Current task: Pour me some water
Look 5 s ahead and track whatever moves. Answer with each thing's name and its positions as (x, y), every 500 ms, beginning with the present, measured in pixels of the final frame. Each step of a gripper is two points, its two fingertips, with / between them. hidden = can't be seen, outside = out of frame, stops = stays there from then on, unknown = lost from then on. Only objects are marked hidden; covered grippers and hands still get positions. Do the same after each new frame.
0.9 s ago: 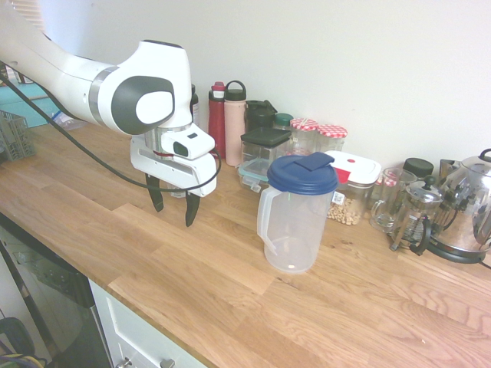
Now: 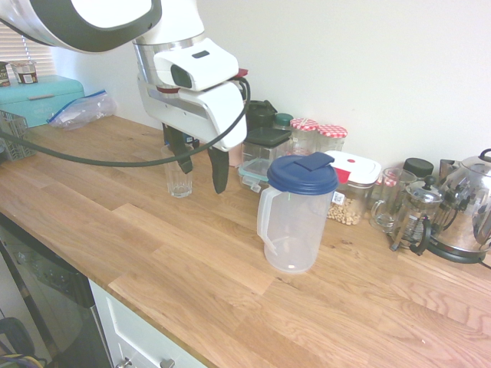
clear pitcher with blue lid: (297, 212) (297, 212) (297, 212) (297, 212) (297, 212) (294, 210) (284, 195) (264, 170) (238, 150) (221, 153) (213, 158)
gripper: (223, 181)/(194, 165) (267, 211)/(235, 189) (288, 213)/(256, 195) (287, 209)/(256, 191) (282, 205)/(259, 193) (275, 202)/(264, 196) (271, 201)/(269, 200) (253, 169)/(249, 168) (239, 130)/(235, 130) (221, 137)/(218, 138) (214, 131)/(211, 132)

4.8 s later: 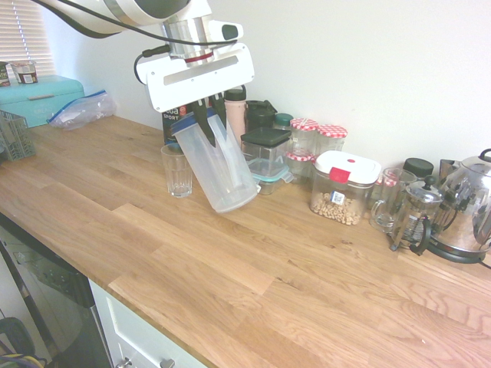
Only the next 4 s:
clear pitcher with blue lid: (215, 159) (211, 157) (212, 156) (216, 157) (223, 145) (244, 151) (261, 175) (291, 189) (296, 197)
gripper: (221, 135)/(219, 136) (213, 129)/(211, 130) (213, 118)/(211, 120) (219, 125)/(217, 126) (218, 115)/(216, 116) (256, 123)/(252, 124) (262, 160)/(258, 160) (277, 170)/(274, 169) (278, 187)/(275, 186)

